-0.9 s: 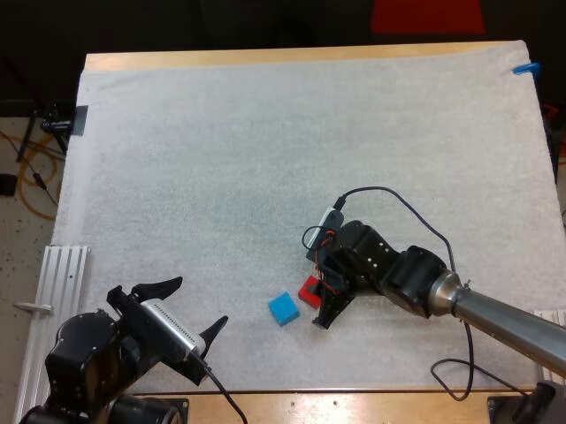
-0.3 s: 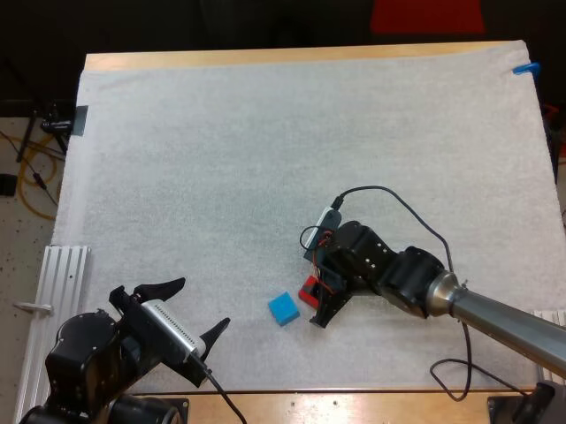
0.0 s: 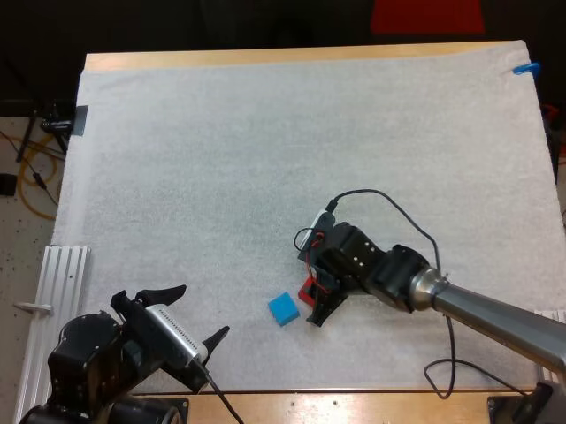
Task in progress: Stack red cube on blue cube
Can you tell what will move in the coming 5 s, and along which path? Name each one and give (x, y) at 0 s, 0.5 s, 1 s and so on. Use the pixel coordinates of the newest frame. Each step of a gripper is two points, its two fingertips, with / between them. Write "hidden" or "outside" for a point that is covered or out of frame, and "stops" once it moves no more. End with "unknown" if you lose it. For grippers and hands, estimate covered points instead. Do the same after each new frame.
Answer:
red cube: (312, 292) (312, 291) (311, 286) (306, 261) (283, 298) (281, 305) stops
robot's left gripper: (183, 294)/(223, 327) (183, 294)/(223, 327) (183, 294)/(223, 327) (187, 316)/(224, 350) (190, 318)/(227, 352) (190, 318)/(227, 352) (190, 318)/(227, 352) (189, 297)/(228, 329) (145, 226)/(193, 237) (118, 212)/(170, 219) (105, 260)/(165, 276)
robot's right gripper: (308, 289)/(313, 262) (307, 301)/(315, 265) (308, 295)/(313, 272) (301, 271)/(306, 246) (280, 307)/(280, 281) (278, 315)/(278, 290) (276, 312)/(276, 277) (275, 281)/(281, 243) (378, 167)/(405, 142) (500, 160)/(539, 143) (525, 231)/outside

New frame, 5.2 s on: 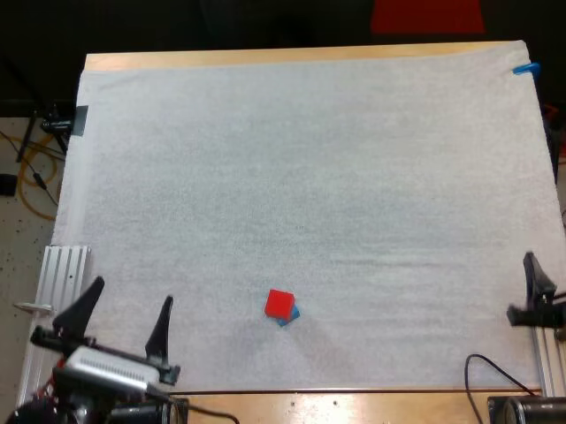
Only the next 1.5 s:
robot's left gripper: (103, 288)/(164, 305) (120, 306)/(174, 316) (129, 300)/(180, 309) (128, 300)/(180, 309)
robot's right gripper: (529, 261)/outside (523, 285)/outside (514, 299)/(558, 286) (514, 299)/(558, 286)

